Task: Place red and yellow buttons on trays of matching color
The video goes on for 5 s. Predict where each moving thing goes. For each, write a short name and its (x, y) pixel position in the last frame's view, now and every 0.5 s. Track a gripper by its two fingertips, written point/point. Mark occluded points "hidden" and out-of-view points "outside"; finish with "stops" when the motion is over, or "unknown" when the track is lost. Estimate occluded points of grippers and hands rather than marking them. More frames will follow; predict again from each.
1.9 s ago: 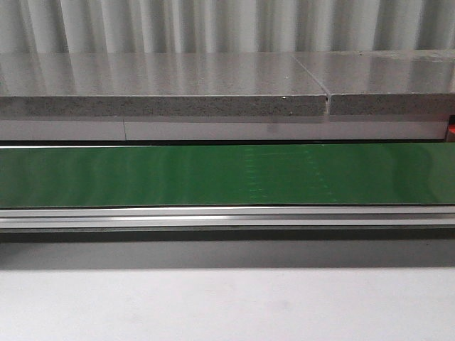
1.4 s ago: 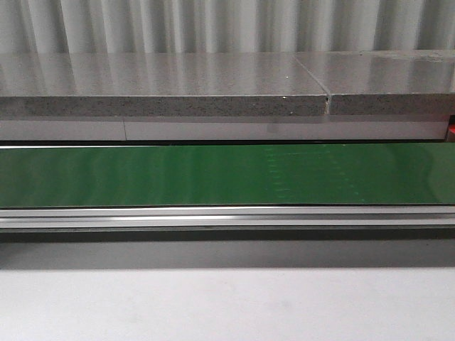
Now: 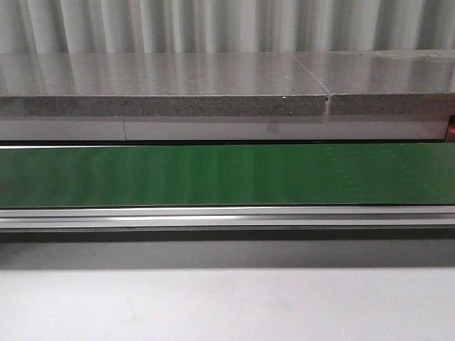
yellow push button: hidden hidden hidden hidden (4, 152) (25, 151) (52, 151) (77, 151) (100, 151) (126, 151) (150, 151)

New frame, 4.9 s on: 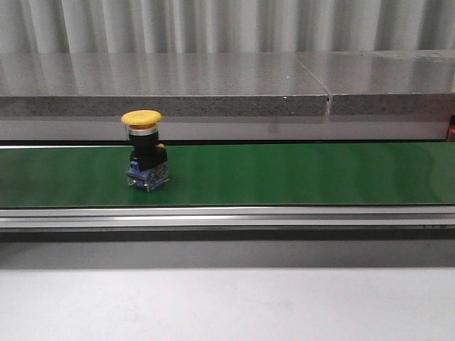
yellow push button: (146, 151) (172, 150) (199, 150) (225, 150) (250, 150) (276, 149) (302, 149) (328, 148) (355, 148) (379, 146) (400, 143)
red push button: hidden hidden hidden hidden hidden (45, 151) (61, 150) (87, 150) (112, 149) (137, 149) (162, 149)
black robot gripper: outside outside outside outside outside outside outside outside (381, 55)/(432, 51) (386, 74)/(434, 70) (394, 104)/(439, 101)

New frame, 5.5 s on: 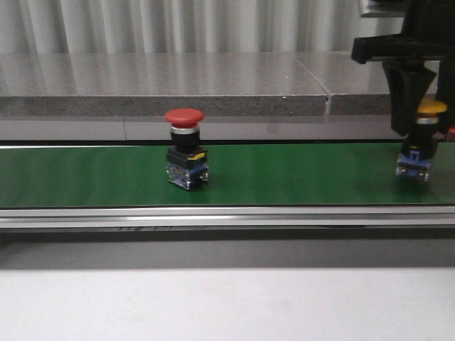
red push button: (186, 148) (211, 148) (236, 148) (261, 148) (288, 148) (312, 148) (338, 147) (363, 147) (387, 143) (408, 126) (428, 110)
black robot gripper: (402, 135)/(444, 133) outside outside outside outside outside outside outside (431, 133)/(454, 130) (430, 118)/(454, 117) (429, 103)/(454, 103)

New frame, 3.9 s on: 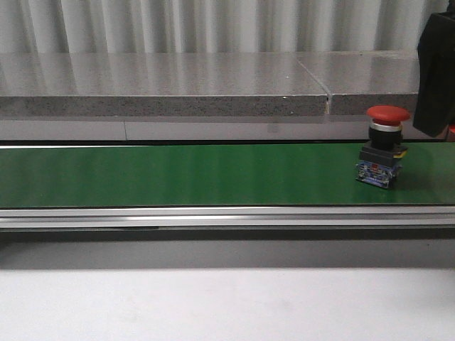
red push button: (383, 146) (404, 130) (424, 113) (444, 97) hidden hidden hidden hidden hidden hidden hidden
black robot gripper: (431, 136)/(454, 133) (430, 121)/(454, 119) (429, 106)/(454, 106) (429, 91)/(454, 92) outside outside outside outside outside outside outside

